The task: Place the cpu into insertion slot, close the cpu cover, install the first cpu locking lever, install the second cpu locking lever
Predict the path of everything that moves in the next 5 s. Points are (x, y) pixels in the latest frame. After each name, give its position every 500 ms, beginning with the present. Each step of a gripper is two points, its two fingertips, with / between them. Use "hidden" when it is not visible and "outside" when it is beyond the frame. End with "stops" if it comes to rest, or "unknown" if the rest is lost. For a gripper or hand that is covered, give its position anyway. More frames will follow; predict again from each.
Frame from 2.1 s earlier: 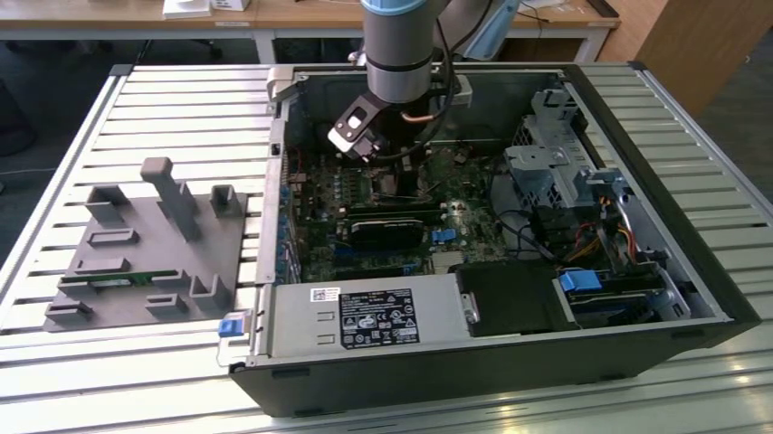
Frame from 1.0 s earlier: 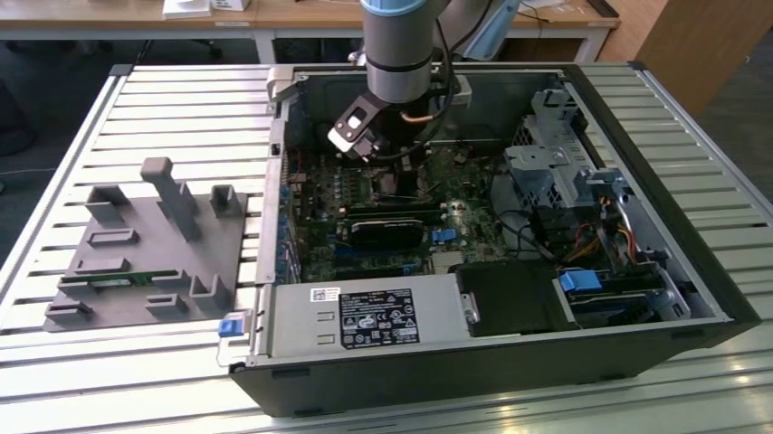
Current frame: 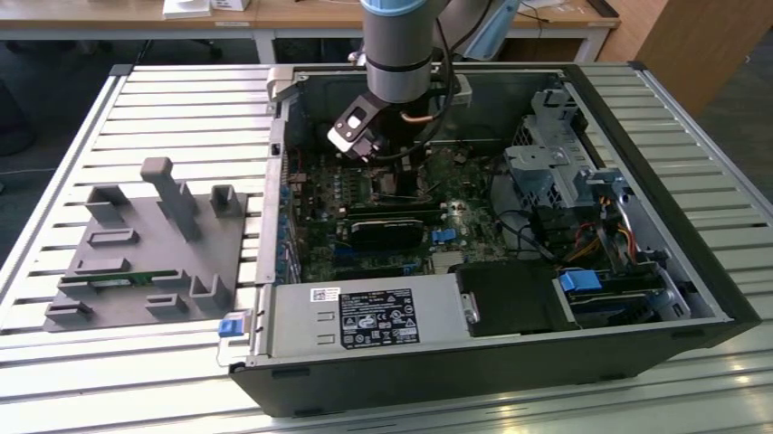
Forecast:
gripper: (402, 202)/(397, 177) (402, 202)/(397, 177) (402, 201)/(398, 180) (402, 201)/(398, 180) (402, 202)/(397, 178) (402, 201)/(398, 177) (402, 200)/(398, 175) (402, 194)/(398, 178) (401, 189)/(399, 182) stops

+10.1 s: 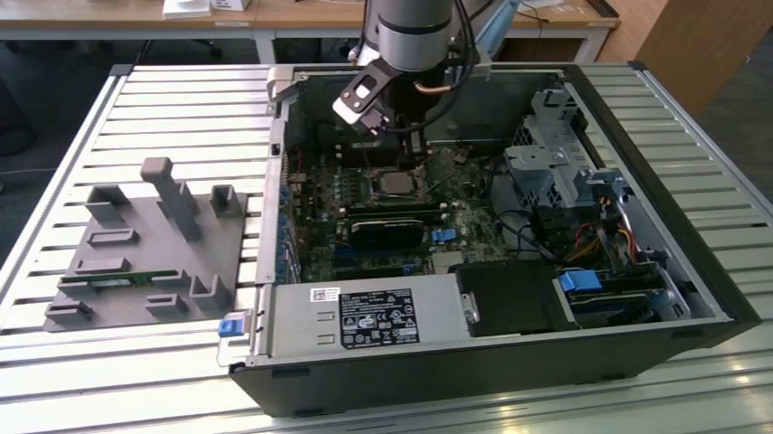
gripper: (407, 174)/(407, 173) (410, 173)/(410, 173) (411, 167)/(411, 167) (412, 166)/(412, 165) (416, 163)/(416, 163) (422, 163)/(422, 162) (424, 163)/(424, 162) (426, 163)/(426, 162) (430, 162)/(430, 162) (432, 160)/(432, 160) (437, 159)/(437, 159)

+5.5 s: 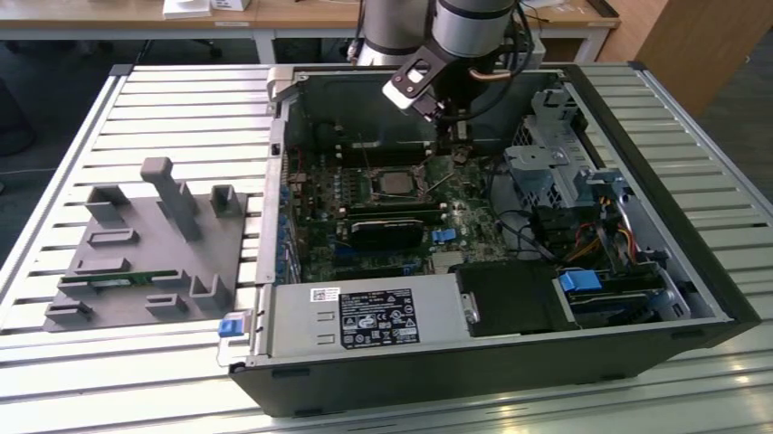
gripper: (441, 159)/(441, 159) (443, 160)/(443, 160) (445, 160)/(445, 160) (449, 161)/(449, 160) (452, 160)/(452, 160) (456, 161)/(456, 160) (459, 161)/(459, 160) (462, 161)/(462, 161) stops

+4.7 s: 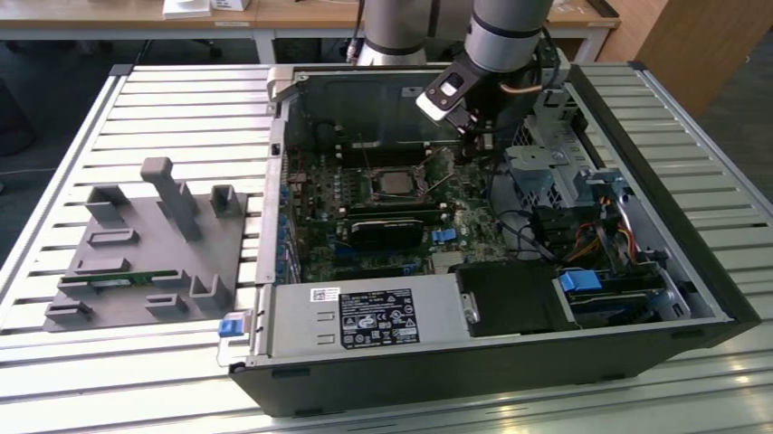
gripper: (462, 167)/(462, 166) (459, 167)/(459, 167) (455, 167)/(455, 167) (453, 168)/(452, 167) (451, 168)/(451, 167) (450, 168)/(450, 167) (447, 168)/(447, 168) (445, 169)/(445, 168) (443, 169)/(443, 169) stops

